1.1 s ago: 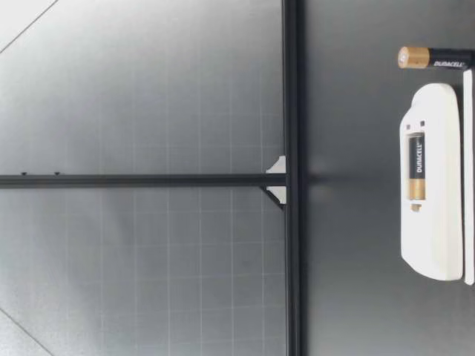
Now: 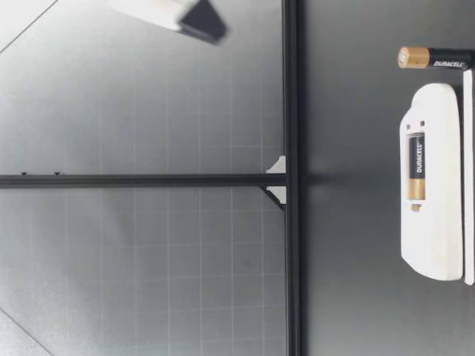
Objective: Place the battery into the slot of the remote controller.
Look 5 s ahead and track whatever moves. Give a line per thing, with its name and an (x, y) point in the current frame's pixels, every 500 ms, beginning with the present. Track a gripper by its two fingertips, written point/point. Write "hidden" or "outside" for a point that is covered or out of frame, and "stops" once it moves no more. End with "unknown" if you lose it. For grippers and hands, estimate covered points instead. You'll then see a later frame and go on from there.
black and copper Duracell battery: (436, 59) (436, 59) (436, 59) (436, 59) (417, 75) (383, 101) (350, 128) (379, 143) (396, 150) (408, 157) (414, 158)
robot's left gripper: outside outside outside outside outside outside (254, 334)/(254, 334) (372, 265)/(372, 265) (402, 261)/(402, 261) (406, 259)/(406, 259) (407, 260)/(407, 260)
robot's right gripper: (222, 39)/(222, 39) (320, 52)/(304, 62) (384, 56)/(356, 67) (415, 55)/(383, 67) (418, 57)/(397, 64) (398, 73)/(385, 77) (334, 116)/(326, 118) (367, 129)/(358, 130) (383, 135)/(373, 135) (402, 142)/(391, 142) (408, 135)/(392, 136)

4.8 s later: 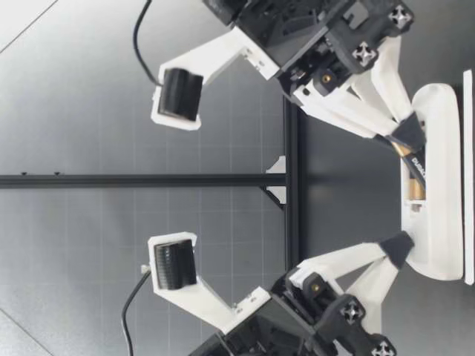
black and copper Duracell battery: (412, 159) (416, 155) (416, 155) (416, 155) (417, 155) (419, 162) (422, 165) stops
robot's left gripper: (407, 259)/(407, 259) (407, 260)/(407, 260) (407, 261)/(407, 261) (407, 260)/(407, 260) (408, 261)/(408, 261) (408, 261)/(408, 261) (408, 258)/(408, 258) (385, 190)/(385, 190) (414, 162)/(414, 162) (356, 187)/(356, 187) (242, 241)/(242, 241)
robot's right gripper: (408, 138)/(396, 139) (404, 143)/(375, 143) (322, 128)/(336, 115) (375, 106)/(378, 102) (389, 116)/(392, 111) (392, 133)/(395, 128) (397, 127)/(399, 122) (343, 97)/(345, 93) (345, 88)/(347, 85) (290, 104)/(292, 102) (246, 118)/(246, 118)

